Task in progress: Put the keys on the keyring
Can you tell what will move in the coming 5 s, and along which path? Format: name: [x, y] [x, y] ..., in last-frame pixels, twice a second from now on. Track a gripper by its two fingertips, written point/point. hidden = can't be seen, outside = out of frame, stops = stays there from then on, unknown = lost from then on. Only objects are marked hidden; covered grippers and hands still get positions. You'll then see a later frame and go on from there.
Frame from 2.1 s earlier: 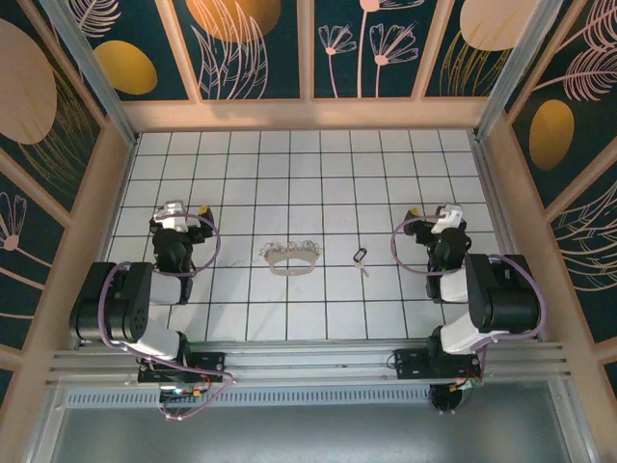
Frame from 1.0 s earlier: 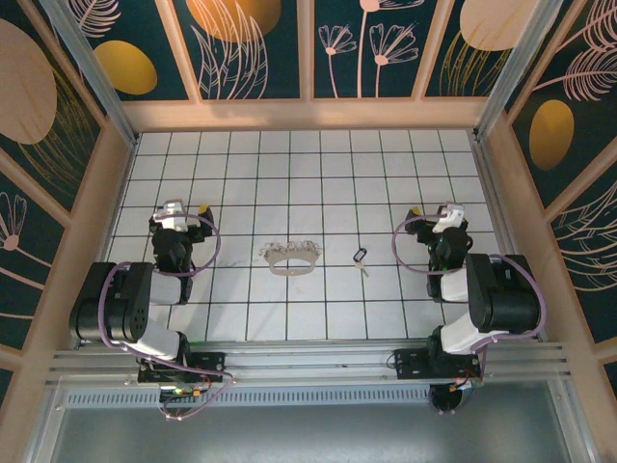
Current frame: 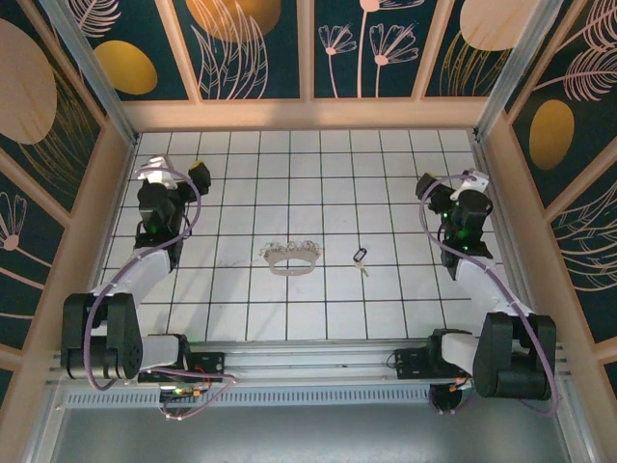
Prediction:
robot's left gripper: [166, 171]/[198, 163] [217, 191]/[240, 185] [250, 229]/[269, 220] [258, 223]/[276, 213] [259, 220]/[277, 210] stops
robot's right gripper: [430, 175]/[460, 188] [363, 205]/[385, 207] [335, 241]/[349, 239] [324, 250]/[333, 246] [321, 252]/[328, 250] [317, 256]/[323, 253] [318, 255]/[320, 255] [317, 252]/[325, 247] [313, 250]/[322, 246] [311, 255]/[318, 251] [313, 256]/[319, 253]

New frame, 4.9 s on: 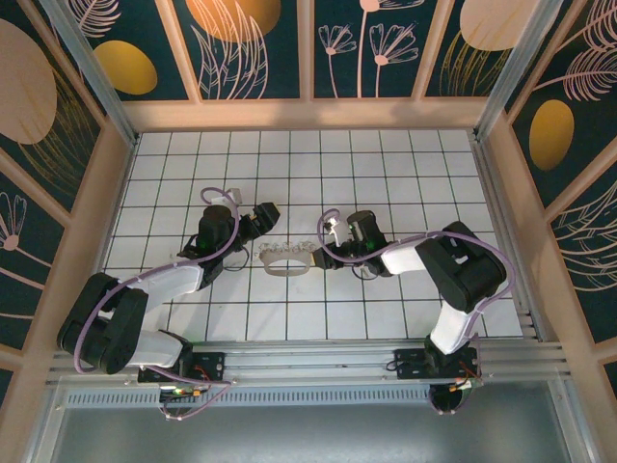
metal key organizer with rings: [287, 258] [287, 258] [288, 258] [291, 245] [311, 218] [320, 216] [302, 211] [297, 215] [303, 215] [308, 216] [311, 217]
robot's left gripper: [259, 218]/[277, 208] [260, 218]/[278, 208] [260, 218]/[278, 208] [256, 206]/[275, 195] [271, 184]/[288, 182] [292, 181]/[299, 184] [299, 184]/[304, 188] [302, 184]/[306, 188] [307, 190]/[309, 192] stops
robot's right gripper: [313, 256]/[319, 253] [315, 257]/[319, 255] [318, 255]/[318, 255] [318, 233]/[318, 233] [315, 202]/[315, 202] [319, 196]/[319, 196] [315, 195]/[315, 195] stops

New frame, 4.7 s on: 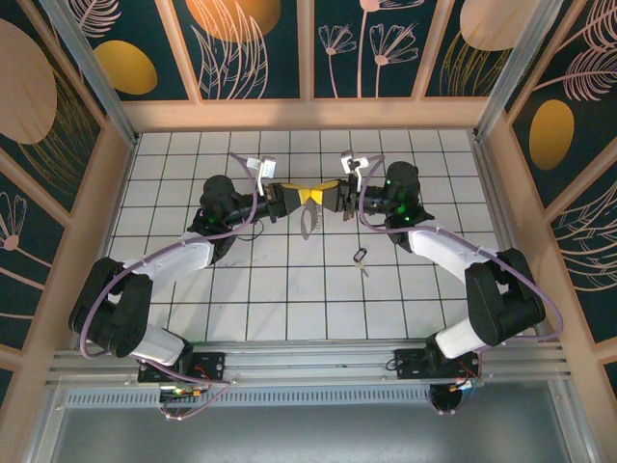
metal key organizer with rings: [310, 217] [311, 217] [312, 216] [316, 217] [317, 217] [316, 215] [317, 213] [321, 207] [318, 201] [312, 201] [309, 204]
robot's left gripper: [309, 191]/[310, 192] [310, 192]/[310, 192] [314, 192]/[314, 192] [317, 191]/[317, 191] [317, 193]/[317, 193] [316, 192]/[316, 192] [295, 173]/[304, 182] [291, 169]/[297, 172] [296, 172]/[299, 175] [302, 176]/[304, 178] [305, 177]/[308, 180]
robot's right gripper: [313, 192]/[313, 192] [314, 193]/[317, 187] [339, 182]/[346, 173] [327, 192]/[332, 184] [321, 194]/[324, 188] [319, 191]/[319, 191] [322, 186]/[322, 186] [331, 179]/[331, 179] [321, 175]/[321, 175] [318, 175]/[318, 175] [315, 176]/[315, 176]

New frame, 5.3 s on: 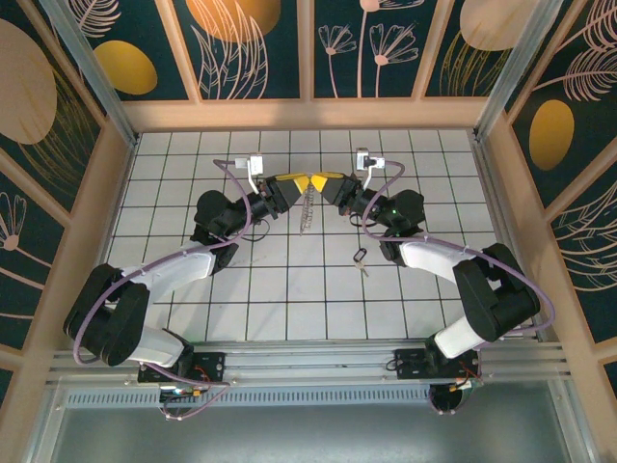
metal key organizer with rings: [308, 205] [309, 205] [312, 201] [323, 202] [327, 215] [327, 216] [328, 213] [329, 212] [331, 203] [326, 194] [317, 193]
robot's left gripper: [306, 177]/[308, 179] [308, 177]/[308, 178] [309, 177]/[309, 177] [321, 173]/[321, 173] [330, 187]/[330, 187] [331, 190]/[331, 190] [331, 190]/[331, 190] [330, 184]/[331, 187] [299, 162]/[308, 166] [304, 161]/[308, 162] [309, 164]/[311, 165]
robot's right gripper: [314, 177]/[314, 177] [313, 177]/[313, 177] [314, 177]/[315, 175] [346, 172]/[350, 166] [344, 189]/[347, 183] [337, 192]/[339, 188] [334, 192]/[335, 190] [335, 188]/[335, 188] [339, 177]/[339, 177] [333, 171]/[333, 171] [325, 170]/[325, 170]

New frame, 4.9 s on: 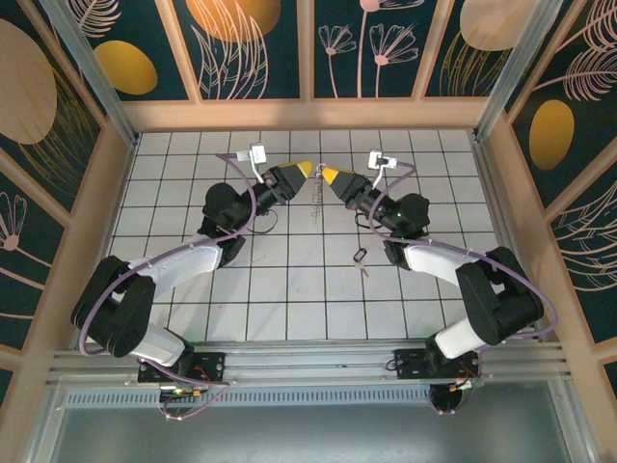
metal key organizer with rings: [317, 192] [316, 196] [317, 196] [318, 196] [318, 196] [322, 196] [334, 200] [339, 205] [339, 211] [335, 214] [334, 215]
robot's left gripper: [307, 163]/[310, 164] [313, 168]/[315, 168] [316, 169]/[319, 170] [318, 167]/[319, 168] [319, 168]/[319, 168] [319, 167]/[319, 167] [325, 175]/[325, 175] [334, 178]/[334, 178] [337, 187]/[337, 187] stops
robot's right gripper: [326, 170]/[326, 170] [325, 170]/[325, 170] [325, 170]/[325, 170] [325, 171]/[325, 171] [325, 170]/[325, 170] [325, 170]/[325, 170] [343, 168]/[345, 166] [348, 175]/[352, 172] [345, 186]/[348, 183] [345, 186]/[346, 184] [344, 186]/[344, 186]

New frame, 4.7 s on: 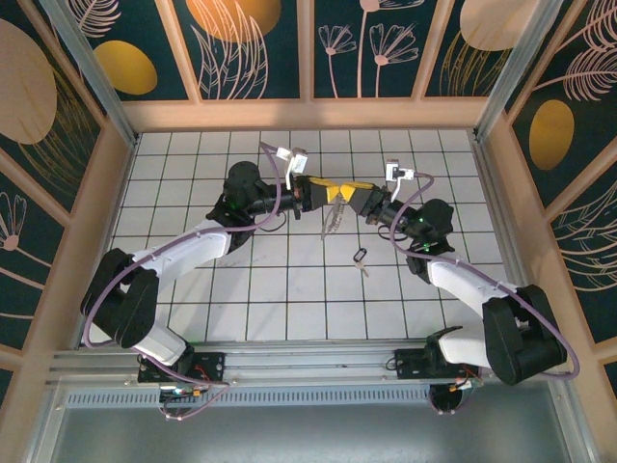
metal key organizer with rings: [334, 214] [334, 216] [335, 219] [339, 206] [334, 195] [333, 195] [329, 194] [328, 197] [330, 199] [343, 198] [346, 203]
robot's left gripper: [338, 189]/[338, 189] [338, 188]/[338, 188] [338, 187]/[338, 187] [315, 162]/[323, 168] [319, 166]/[322, 167] [322, 169]/[325, 169] [326, 171]/[329, 172] [328, 172]/[330, 172] [329, 172]/[329, 172] [338, 170]/[338, 171] [347, 181]/[347, 181]
robot's right gripper: [344, 186]/[344, 185] [343, 186]/[343, 186] [343, 187]/[343, 187] [346, 179]/[346, 179] [345, 165]/[345, 165] [341, 166]/[341, 166] [338, 166]/[338, 166] [336, 167]/[336, 167] [336, 167]/[336, 167] [367, 169]/[371, 167] [359, 183]/[362, 179]

